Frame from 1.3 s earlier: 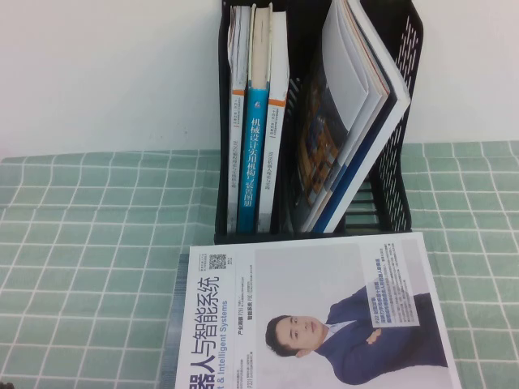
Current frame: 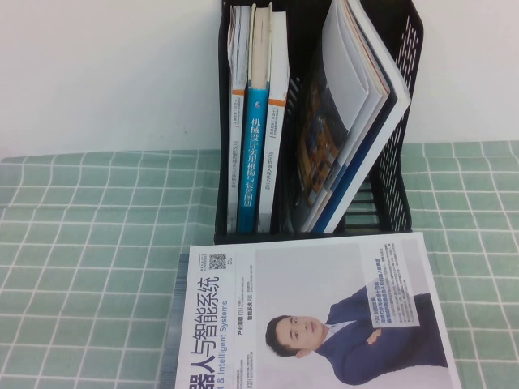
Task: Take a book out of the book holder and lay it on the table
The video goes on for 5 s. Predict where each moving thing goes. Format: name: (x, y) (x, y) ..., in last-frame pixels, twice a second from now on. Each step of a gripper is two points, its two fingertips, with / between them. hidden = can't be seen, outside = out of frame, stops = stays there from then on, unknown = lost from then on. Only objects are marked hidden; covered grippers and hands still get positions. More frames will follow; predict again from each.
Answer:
blue and white catalogue book: (362, 123) (362, 123) (362, 123) (362, 123) (362, 123) (368, 123) (374, 123) (375, 123) (373, 123) (368, 122) (366, 122)
robot's left gripper: outside outside outside (134, 122)/(134, 122) (363, 150)/(363, 150) (398, 135)/(398, 135) (397, 158)/(397, 158) (413, 161)/(413, 161) (417, 166)/(417, 166) (451, 200)/(451, 200) (458, 171)/(458, 171)
robot's right gripper: outside outside outside outside outside (491, 176)/(491, 176) (481, 180)/(481, 180) (482, 182)/(482, 181) (457, 193)/(479, 176) (459, 190)/(483, 173) (469, 180)/(494, 165)

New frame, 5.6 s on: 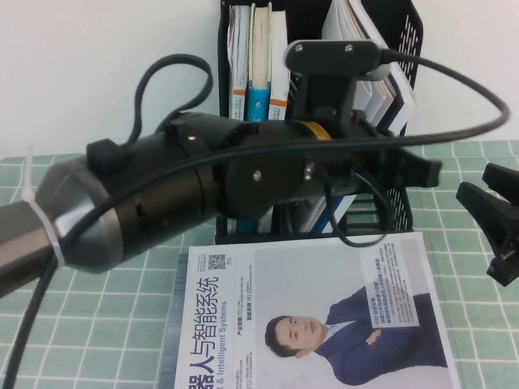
blue and white catalogue book: (366, 122) (366, 122) (368, 122) (370, 122) (371, 121) (372, 121) (375, 121) (373, 116) (375, 110) (396, 92) (450, 80)
thin white magazines with photo cover: (337, 117) (337, 117) (338, 117) (339, 117) (337, 116) (333, 115) (323, 113) (320, 114) (328, 115) (338, 117) (342, 117)
robot's left gripper: (406, 157)/(406, 157) (390, 139)/(390, 139) (391, 149)/(391, 149) (389, 130)/(389, 130) (389, 133)/(389, 133) (387, 132)/(387, 132) (361, 122)/(361, 122) (359, 135)/(359, 135) (358, 81)/(358, 81) (281, 44)/(281, 44) (259, 148)/(259, 148)
robot's right gripper: (460, 188)/(484, 172) (402, 190)/(422, 168) (384, 183)/(402, 165) (374, 176)/(393, 164) (369, 149)/(389, 140) (365, 150)/(381, 144) (384, 176)/(396, 172) (374, 156)/(385, 153) (375, 150)/(386, 146) (411, 96)/(425, 91) outside

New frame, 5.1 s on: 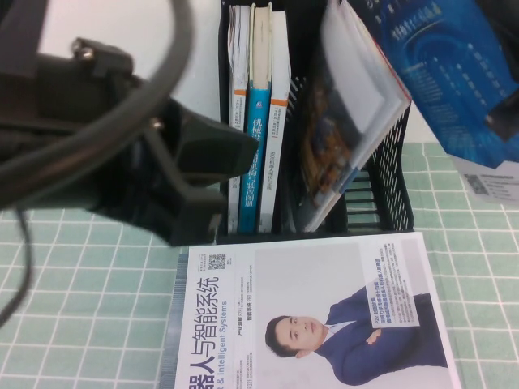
blue and white catalogue book: (461, 77) (378, 139) (375, 165) (290, 216) (296, 275) (304, 302) (309, 316) (309, 324) stops
robot's left gripper: (249, 155)/(249, 155) (133, 130)/(133, 130) (114, 118)/(114, 118) (136, 146)/(136, 146) (142, 187)/(142, 187) (173, 197)/(173, 197) (190, 250)/(190, 250) outside outside outside outside
robot's right gripper: outside (413, 69)/(424, 44) (363, 119)/(370, 99) (233, 185)/(232, 168) (229, 351)/(227, 333) (245, 374)/(242, 358) outside/(231, 363) (394, 27)/(397, 22) outside outside outside

